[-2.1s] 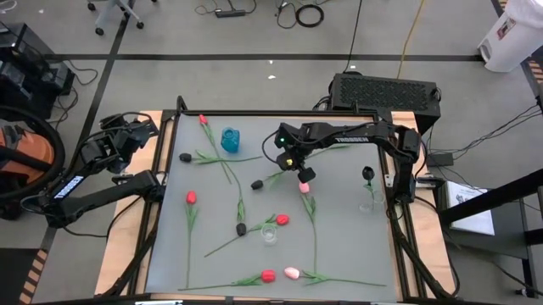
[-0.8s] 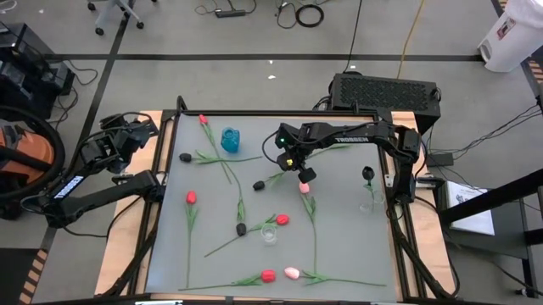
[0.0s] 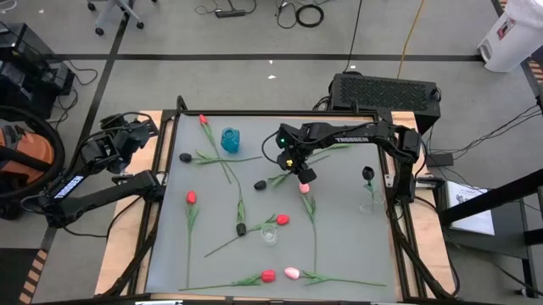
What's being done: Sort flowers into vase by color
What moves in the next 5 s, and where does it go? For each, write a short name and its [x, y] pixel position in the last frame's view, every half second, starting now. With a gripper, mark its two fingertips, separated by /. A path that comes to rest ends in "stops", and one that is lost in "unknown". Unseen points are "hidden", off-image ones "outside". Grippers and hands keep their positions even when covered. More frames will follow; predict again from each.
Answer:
black tulip: [290, 172] [291, 173] [291, 173] [291, 173] [291, 172] [290, 170] [289, 168] [287, 162] [292, 146] [311, 132] [336, 121]
robot's right gripper: [288, 174]/[285, 167] [290, 177]/[286, 170] [290, 177]/[286, 170] [289, 176]/[286, 170] [291, 175]/[291, 175] [291, 175]/[291, 175] [288, 170]/[288, 170] [285, 162]/[285, 162] [289, 145]/[289, 145] [302, 126]/[302, 126] [328, 115]/[328, 115]

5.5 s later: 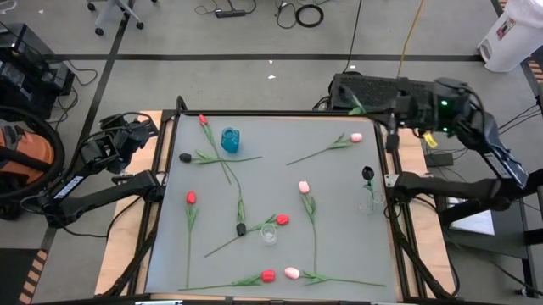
black tulip: [361, 110] [399, 117] [413, 128] [403, 142] [396, 151] [389, 160] [384, 162] [381, 162] [378, 164] [372, 178] [370, 182]
robot's right gripper: [362, 113]/[362, 113] [397, 119]/[397, 119] [410, 131]/[410, 131] [391, 151]/[391, 151] [386, 164]/[386, 164] [384, 168]/[384, 168] [382, 163]/[382, 163] [377, 163]/[377, 163] [376, 165]/[376, 164] [376, 168]/[376, 162] [379, 167]/[378, 158]

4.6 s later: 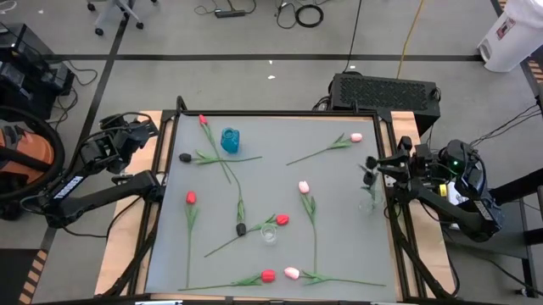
robot's right gripper: [376, 168]/[376, 162] [381, 166]/[380, 157] [389, 153]/[388, 145] [374, 134]/[374, 127] [361, 98]/[365, 92] [342, 91]/[347, 87] [340, 87]/[346, 87] [340, 105]/[347, 108] [341, 122]/[349, 124] [337, 128]/[344, 131] [343, 130]/[349, 134]

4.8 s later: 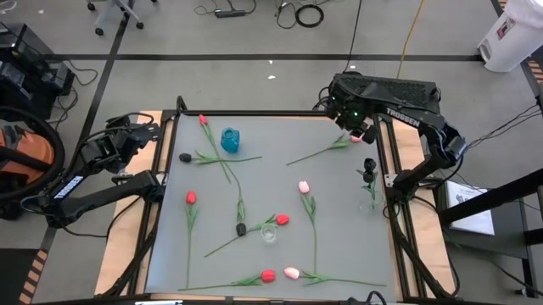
pink tulip: [328, 148] [328, 148] [328, 148] [328, 148] [326, 146] [324, 145] [323, 144] [324, 145] [324, 146] [323, 134] [322, 114]
robot's right gripper: [342, 130]/[349, 134] [340, 136]/[347, 140] [331, 140]/[338, 144] [336, 145]/[342, 148] [329, 145]/[335, 149] [326, 141]/[332, 145] [322, 139]/[327, 143] [323, 140]/[327, 143] [325, 142]/[325, 142] [323, 138]/[323, 139] [317, 121]/[317, 121]

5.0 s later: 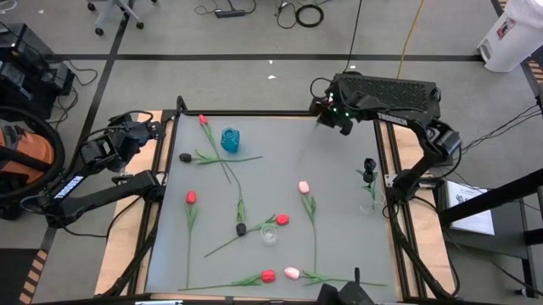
pink tulip: [322, 114] [311, 109] [309, 102] [304, 98] [300, 114] [300, 114] [299, 116] [296, 122] stops
robot's left gripper: [142, 125]/[151, 123] [142, 125]/[151, 123] [142, 125]/[151, 123] [165, 114]/[172, 114] [188, 106]/[191, 110] [229, 107]/[229, 111] [258, 106]/[258, 111] [283, 105]/[283, 110] [298, 116]/[299, 121] stops
robot's right gripper: [317, 121]/[317, 121] [313, 103]/[313, 103] [307, 95]/[307, 95] [302, 95]/[302, 95] [297, 112]/[297, 112] [297, 112]/[297, 112] [296, 115]/[296, 115] [295, 121]/[295, 121] stops

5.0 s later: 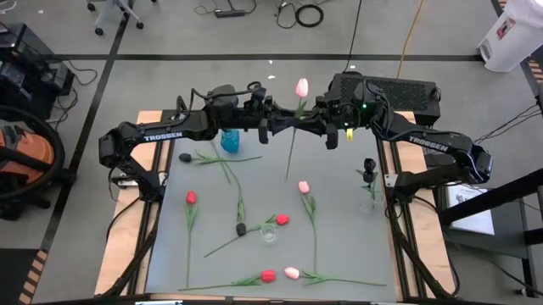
pink tulip: [296, 125] [298, 127] [301, 130] [300, 134] [299, 135] [298, 135] [298, 134] [298, 135] [297, 133] [287, 123] [261, 105]
robot's left gripper: [300, 116]/[300, 121] [299, 117]/[299, 122] [299, 116]/[299, 122] [299, 116]/[299, 122] [302, 121]/[301, 127] [301, 116]/[302, 122] [301, 118]/[302, 121] [302, 120]/[302, 121] [302, 121]/[302, 121] [291, 111]/[291, 111] [264, 94]/[264, 94]
robot's right gripper: [294, 124]/[294, 124] [301, 119]/[301, 119] [300, 125]/[300, 125] [298, 134]/[298, 134] [296, 134]/[296, 134] [296, 133]/[296, 133] [296, 133]/[296, 133] [296, 133]/[296, 133] [296, 132]/[295, 128] [299, 134]/[298, 127] [301, 135]/[299, 128]

